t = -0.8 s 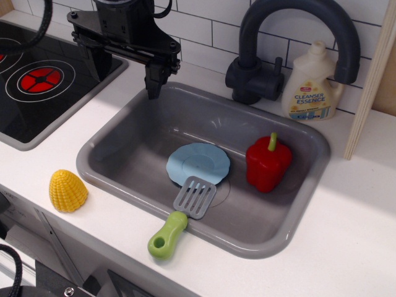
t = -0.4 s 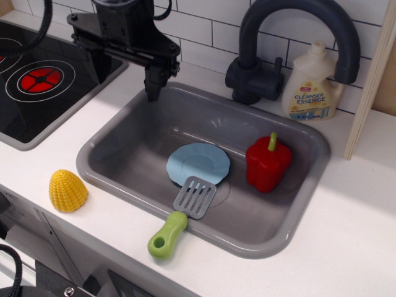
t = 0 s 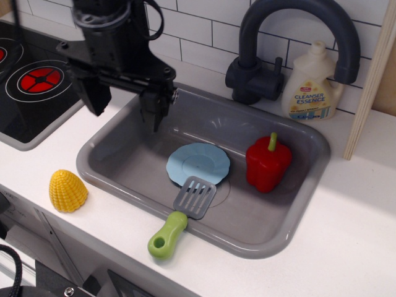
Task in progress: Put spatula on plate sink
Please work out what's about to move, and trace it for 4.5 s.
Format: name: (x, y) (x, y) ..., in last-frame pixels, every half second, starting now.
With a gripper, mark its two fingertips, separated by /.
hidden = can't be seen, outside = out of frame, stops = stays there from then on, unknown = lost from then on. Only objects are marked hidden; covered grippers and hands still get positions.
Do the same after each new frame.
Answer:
green-handled gray spatula: (182, 217) (182, 217) (182, 217) (182, 217) (183, 219) (188, 170) (191, 141) (190, 140) (192, 148) (189, 170)
black robot gripper: (98, 116)/(153, 132) (109, 164)/(171, 183) (126, 207)/(191, 228) (141, 231)/(192, 248) (158, 250)/(186, 260) (162, 201)/(191, 208) (166, 171)/(193, 176) (166, 169)/(191, 173) (168, 174)/(193, 178) (159, 164)/(201, 171)

